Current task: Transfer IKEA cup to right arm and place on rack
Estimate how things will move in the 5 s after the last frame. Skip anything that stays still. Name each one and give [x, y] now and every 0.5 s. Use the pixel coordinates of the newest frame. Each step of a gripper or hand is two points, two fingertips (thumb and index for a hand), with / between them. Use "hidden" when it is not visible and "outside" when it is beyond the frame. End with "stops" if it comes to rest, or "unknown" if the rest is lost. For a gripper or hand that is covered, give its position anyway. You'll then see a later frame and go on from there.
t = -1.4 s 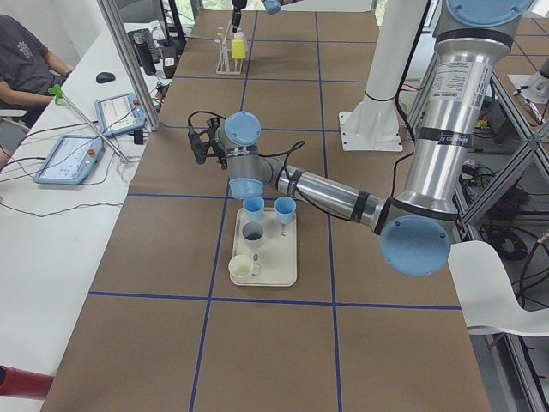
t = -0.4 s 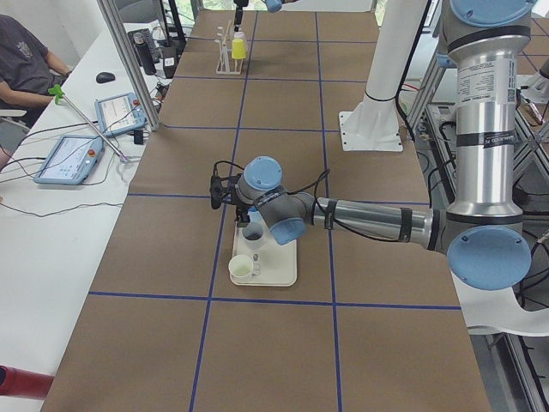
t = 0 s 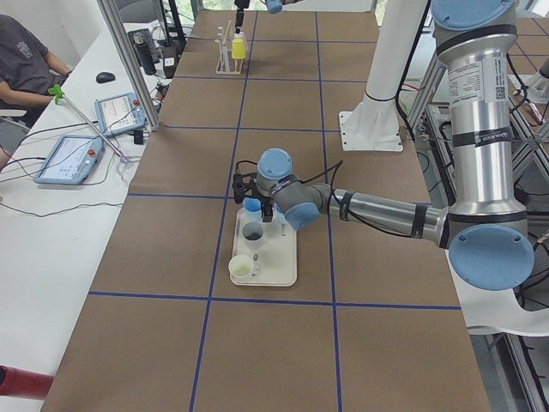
light blue cup: [285, 210] [285, 210] [285, 210] [285, 210] [284, 200] [283, 188] [280, 163] [278, 131] [275, 99] [274, 79] [274, 67]
robot's left gripper: [264, 217]/[262, 192] [284, 235]/[282, 212] [286, 234]/[284, 212] [291, 229]/[289, 209] [293, 213]/[292, 206] [292, 196]/[291, 195] [284, 160]/[283, 159] [281, 116]/[280, 115] [280, 99]/[280, 98] [280, 85]/[280, 84] [278, 71]/[278, 70]
robot's right gripper: [239, 36]/[238, 31] [240, 38]/[239, 32] [240, 38]/[240, 32] [241, 38]/[240, 33] [241, 38]/[240, 33] [241, 38]/[240, 33] [241, 37]/[241, 32] [246, 40]/[248, 38] [254, 42]/[255, 45] [263, 40]/[264, 50] [269, 39]/[269, 53]

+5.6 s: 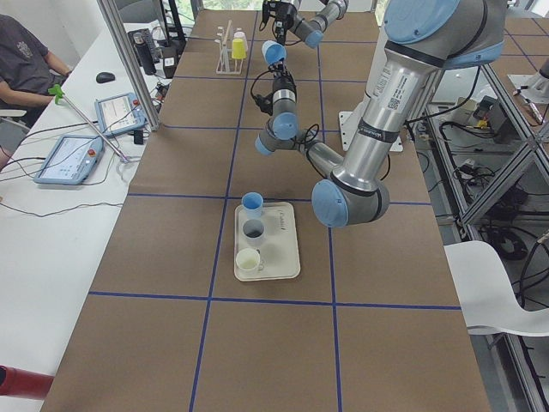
light blue cup: [274, 52] [278, 50] [283, 48] [286, 46] [286, 46] [286, 46] [281, 45] [268, 44] [255, 43] [249, 38] [247, 29]
hand on the left: [68, 72]/[71, 76] [68, 72]/[71, 76] [68, 72]/[71, 76] [68, 72]/[71, 76] [68, 72]/[71, 76] [68, 72]/[71, 76] [64, 70]/[67, 74] [55, 64]/[57, 69] [46, 59]/[48, 64] [34, 51]/[35, 54] [21, 41]/[21, 40]
robot's left gripper: [282, 61]/[282, 61] [289, 56]/[289, 56] [293, 54]/[292, 54] [295, 54]/[295, 53] [295, 53]/[295, 53] [296, 55]/[294, 53] [301, 63]/[287, 52] [285, 81]/[271, 65] [254, 109]/[246, 85] [231, 149]/[232, 123] [211, 192]/[218, 166]
robot's right gripper: [278, 36]/[277, 54] [282, 34]/[281, 54] [285, 32]/[284, 54] [285, 32]/[284, 54] [286, 33]/[285, 54] [285, 36]/[285, 52] [285, 34]/[285, 50] [275, 32]/[274, 47] [258, 39]/[257, 48] [246, 30]/[246, 33] [245, 13]/[244, 12]

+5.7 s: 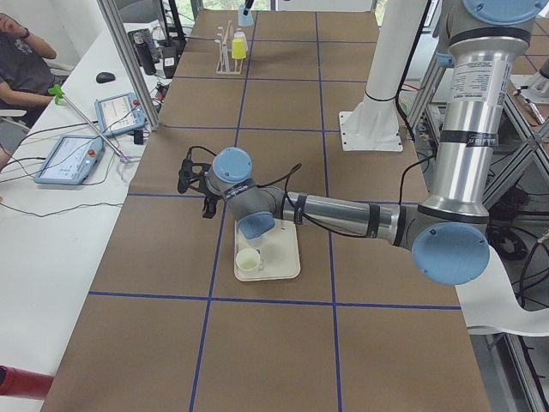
light blue cup: [245, 16] [242, 18] [239, 19] [237, 20] [237, 21] [236, 22] [237, 28] [238, 33] stops
robot's left gripper: [205, 210]/[211, 183] [207, 210]/[212, 183] [207, 210]/[212, 183] [207, 210]/[212, 183] [207, 210]/[212, 183] [208, 210]/[213, 183] [208, 210]/[213, 183] [209, 210]/[214, 183] [199, 229]/[206, 202] [220, 276]/[227, 249] [243, 278]/[245, 252]
robot's right gripper: [246, 17]/[246, 13] [242, 19]/[242, 14] [238, 20]/[239, 16] [237, 22]/[238, 17] [236, 22]/[237, 17] [236, 23]/[237, 18] [237, 24]/[238, 18] [237, 24]/[238, 17] [239, 23]/[240, 17] [243, 24]/[244, 19] [246, 24]/[246, 19]

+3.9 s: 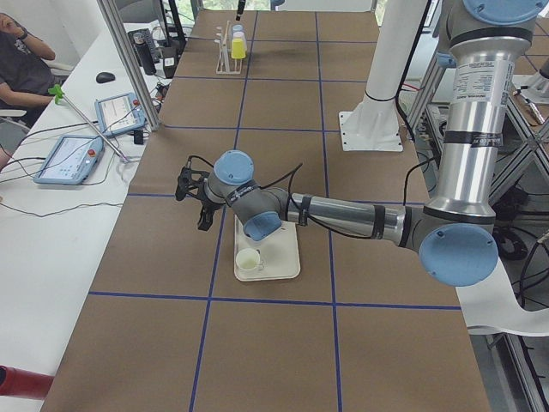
hand on the left: [2, 27]/[0, 20] [1, 27]/[0, 20] [1, 27]/[0, 20] [2, 28]/[1, 21] [9, 34]/[9, 27] [15, 39]/[16, 34] [16, 40]/[18, 34] [10, 31]/[10, 25] [3, 23]/[3, 16] [1, 20]/[0, 12] [1, 20]/[0, 12]
robot's left gripper: [201, 223]/[208, 197] [215, 270]/[222, 244] [241, 279]/[242, 253] [250, 284]/[250, 258] [251, 281]/[251, 267] [255, 271]/[255, 270] [258, 257]/[258, 256] [264, 235]/[264, 235] [266, 193]/[266, 192] [268, 135]/[268, 134] [275, 92]/[275, 91]
robot's right gripper: [239, 23]/[239, 17] [243, 24]/[243, 18] [245, 24]/[245, 19] [247, 24]/[247, 19] [247, 24]/[247, 19] [247, 23]/[246, 18] [246, 22]/[246, 18] [247, 25]/[246, 21] [252, 30]/[252, 28] [258, 37]/[258, 40] [267, 40]/[266, 47]

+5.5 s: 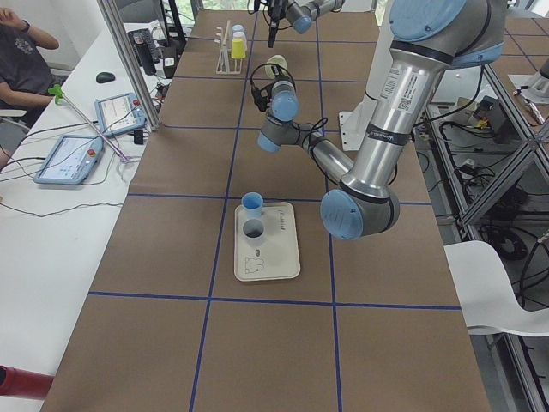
cream cup: [276, 67] [281, 59] [286, 52] [290, 45] [289, 44] [285, 44] [278, 45] [272, 46] [240, 52] [224, 42] [210, 31]
hand on the left: [1, 20]/[0, 12] [25, 38]/[25, 35] [49, 57]/[51, 57] [68, 72]/[71, 76] stops
robot's left gripper: [280, 76]/[280, 75] [290, 65]/[289, 64] [295, 59]/[294, 59] [295, 54]/[294, 53] [293, 52]/[293, 52] [293, 52]/[293, 52] [295, 58]/[289, 49] [279, 79]/[269, 62] [245, 113]/[237, 91] [219, 146]/[216, 120] [205, 171]/[207, 145]
robot's right gripper: [273, 37]/[271, 49] [282, 34]/[281, 52] [284, 28]/[285, 49] [287, 30]/[287, 51] [288, 31]/[289, 52] [289, 33]/[289, 51] [289, 34]/[289, 49] [274, 37]/[274, 51] [243, 48]/[243, 54] [226, 45]/[227, 44] [212, 31]/[214, 27]

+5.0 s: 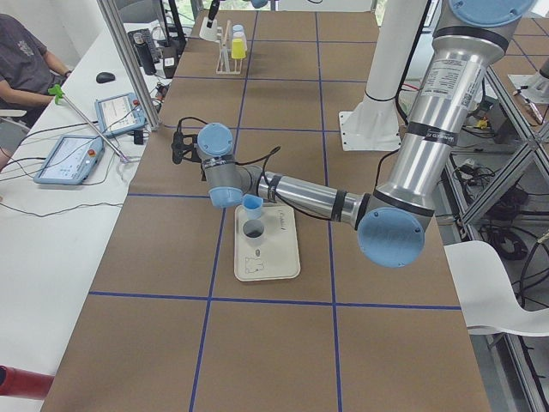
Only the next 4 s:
cream cup: [208, 30] [203, 28] [210, 31] [214, 35] [216, 41] [218, 48] stops
robot's left gripper: [205, 172]/[207, 146] [201, 179]/[203, 153] [201, 178]/[202, 152] [201, 178]/[203, 151] [201, 178]/[203, 152] [201, 183]/[203, 157] [205, 209]/[208, 183] [213, 238]/[218, 213] [243, 251]/[247, 228]
robot's right gripper: [211, 30]/[212, 26] [203, 27]/[205, 23] [211, 32]/[213, 27] [215, 35]/[217, 30] [217, 40]/[219, 35] [219, 42]/[221, 35] [218, 38]/[220, 32] stops

